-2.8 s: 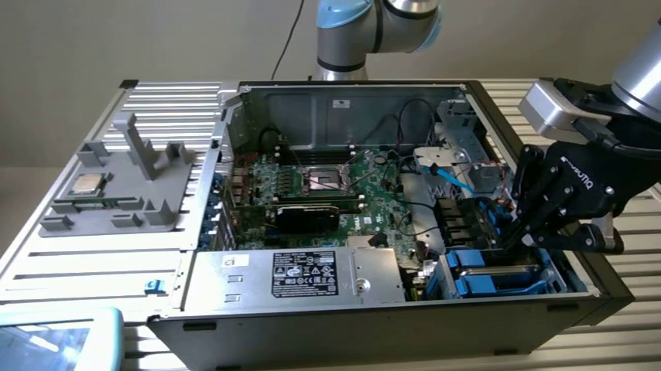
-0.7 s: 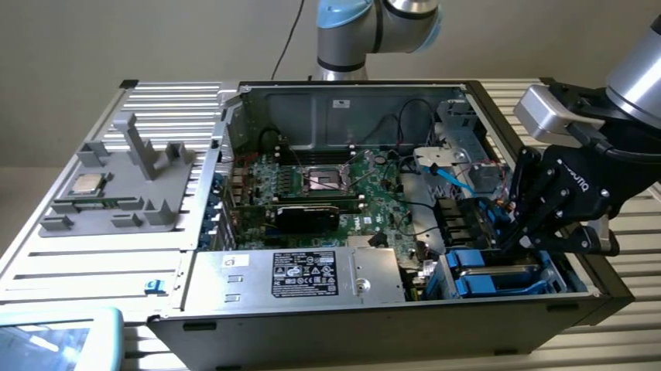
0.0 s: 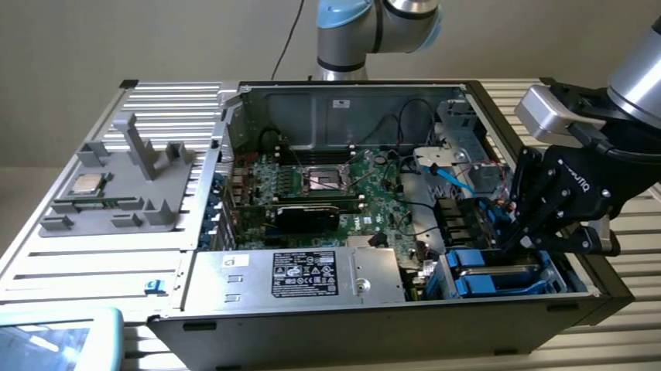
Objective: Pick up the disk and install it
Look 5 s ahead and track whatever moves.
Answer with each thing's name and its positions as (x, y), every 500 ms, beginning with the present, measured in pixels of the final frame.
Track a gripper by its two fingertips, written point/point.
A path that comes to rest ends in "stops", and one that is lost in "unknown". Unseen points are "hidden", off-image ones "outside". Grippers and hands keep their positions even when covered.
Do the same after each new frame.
gripper: (510, 243)/(512, 247) (510, 243)/(513, 248) (510, 243)/(512, 248) (510, 243)/(512, 248) (510, 244)/(512, 249) (510, 244)/(512, 249) (510, 244)/(512, 249) (510, 243)/(513, 249) (512, 237)/(518, 249) (523, 227)/(529, 239) (532, 219)/(538, 230)

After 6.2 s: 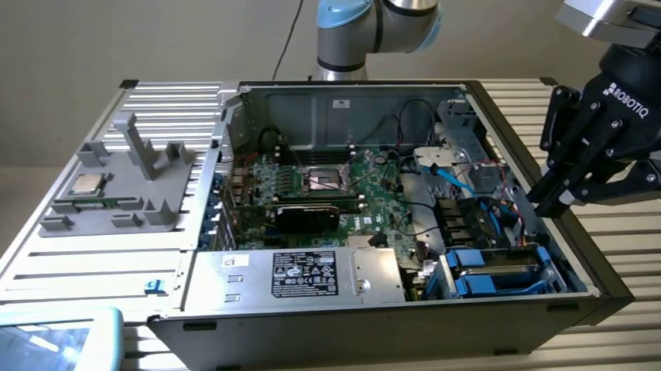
gripper: (540, 200)/(547, 211) (539, 200)/(546, 211) (539, 200)/(546, 211) (539, 200)/(546, 211) (533, 200)/(541, 211) (525, 198)/(533, 208) (519, 196)/(526, 206) (515, 198)/(522, 208) (505, 199)/(512, 209) stops

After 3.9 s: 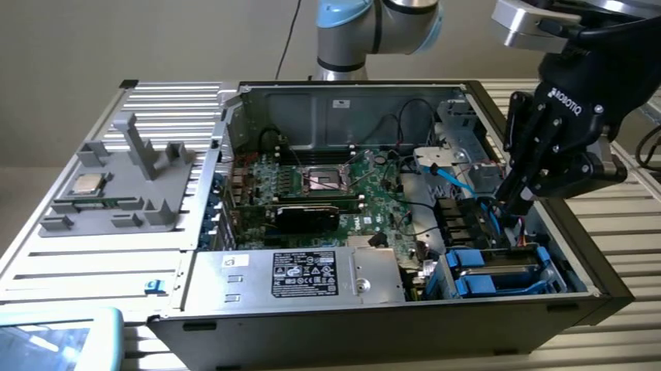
gripper: (507, 199)/(513, 209) (506, 199)/(512, 209) (506, 203)/(512, 213) (502, 206)/(509, 215) (499, 205)/(509, 220) (497, 209)/(507, 224) (497, 210)/(507, 224) (498, 210)/(507, 225) (499, 212)/(506, 223) stops

